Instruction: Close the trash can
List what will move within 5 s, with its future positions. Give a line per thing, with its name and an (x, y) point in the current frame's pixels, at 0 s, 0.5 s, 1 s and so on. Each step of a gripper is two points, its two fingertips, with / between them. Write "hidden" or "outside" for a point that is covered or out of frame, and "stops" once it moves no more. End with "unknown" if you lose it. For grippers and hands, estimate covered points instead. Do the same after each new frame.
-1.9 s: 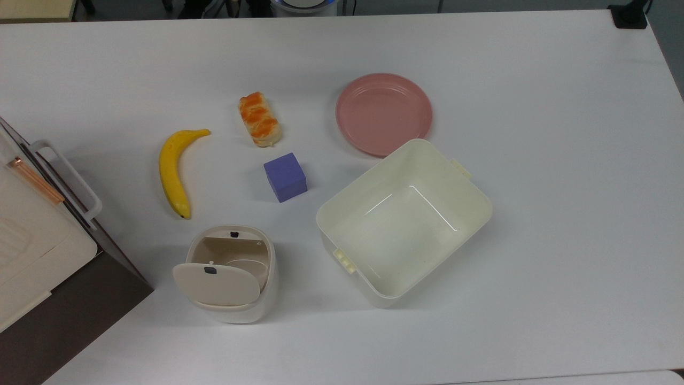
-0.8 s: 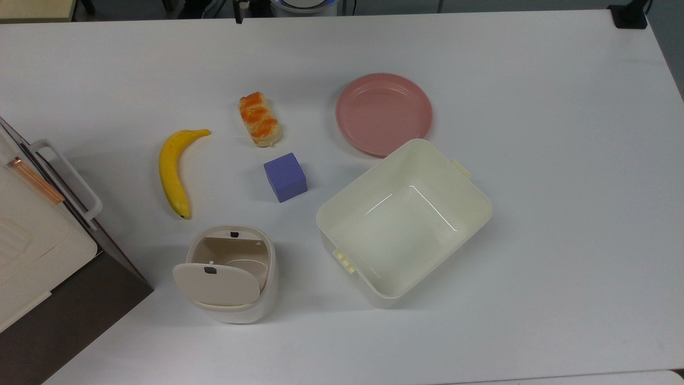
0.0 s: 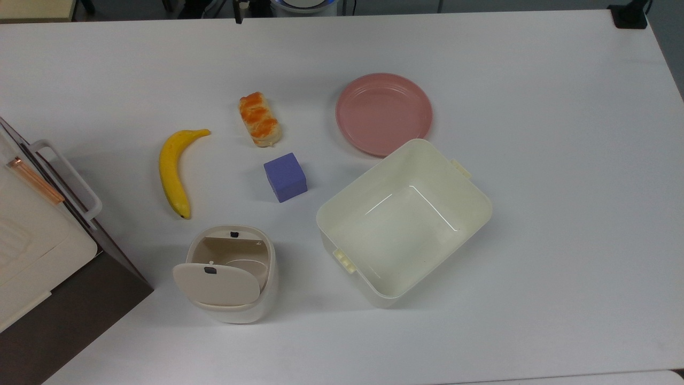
gripper: (176, 11)/(236, 22) (175, 11)/(236, 21) (175, 11)/(236, 21) (179, 15)/(234, 22) (191, 21)/(224, 24) (209, 31)/(210, 31) (198, 124)/(199, 124) (202, 184)/(203, 184) (196, 213)/(196, 213) (186, 252)/(187, 252) (198, 279)/(199, 280)

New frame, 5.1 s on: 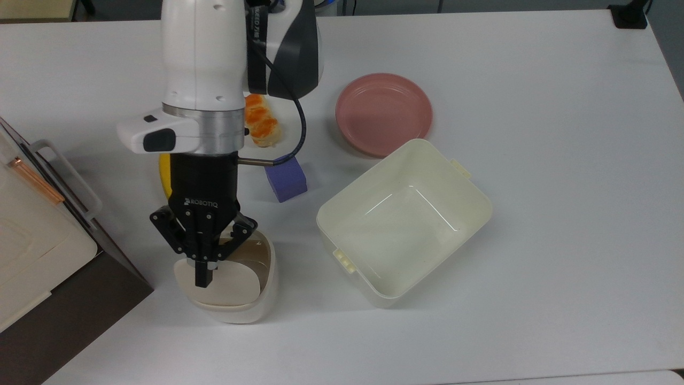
gripper: (203, 283)/(203, 283) (208, 285)/(209, 285) (208, 279)/(209, 279) (210, 263)/(211, 264) (210, 255)/(211, 255) (213, 246)/(213, 246) (213, 239)/(213, 239) (220, 236)/(220, 236) (217, 233)/(217, 233) stops

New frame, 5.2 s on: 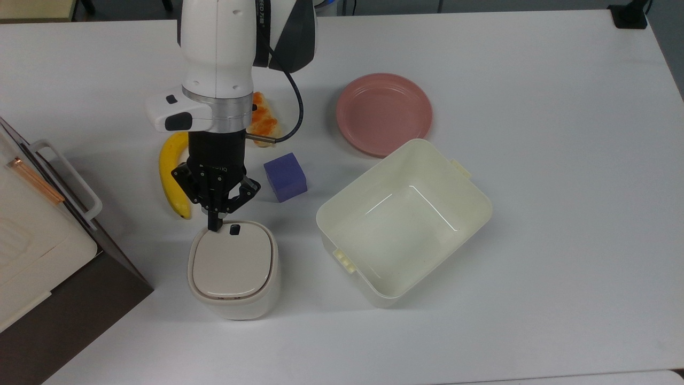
beige lidded trash can: (234, 271) (234, 272) (234, 273) (234, 273) (235, 273) (232, 275) (227, 279) (218, 286) stops
gripper: (215, 229)/(215, 229) (238, 231)/(239, 231) (242, 231)/(242, 231) (242, 231)/(242, 231) (242, 231)/(242, 231) (240, 231)/(241, 232) (232, 238)/(233, 238) (222, 244)/(222, 245) stops

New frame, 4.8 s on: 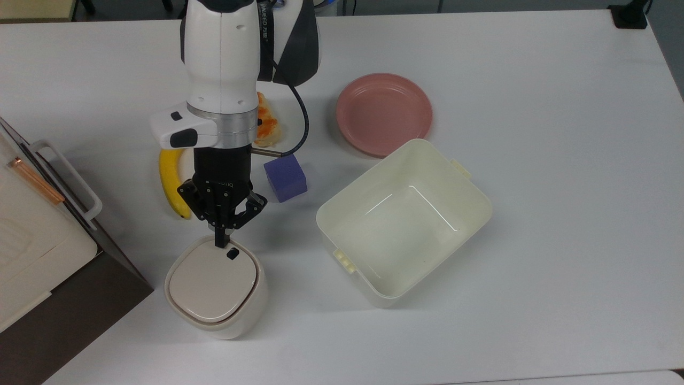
gripper: (222, 245)/(222, 245) (222, 245)/(222, 245) (222, 245)/(222, 245) (222, 245)/(222, 245) (213, 249)/(213, 249) (201, 248)/(202, 248) (200, 248)/(200, 248) (211, 256)/(211, 257) (216, 266)/(217, 266) (220, 272)/(220, 272) (222, 271)/(222, 272)

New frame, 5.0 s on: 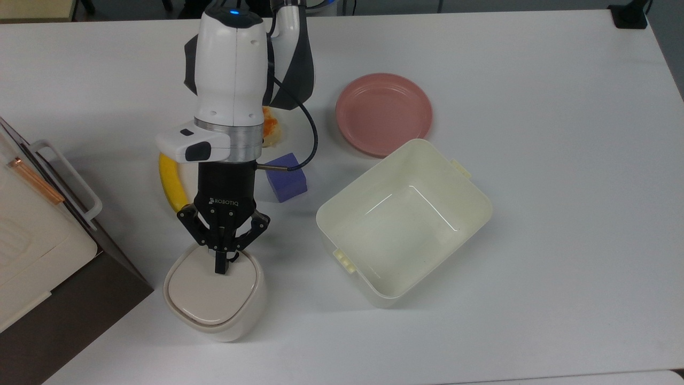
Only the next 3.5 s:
gripper: (222, 272)/(223, 272) (221, 272)/(221, 272) (208, 271)/(208, 271) (197, 215)/(197, 215) (222, 65)/(223, 65) outside outside outside

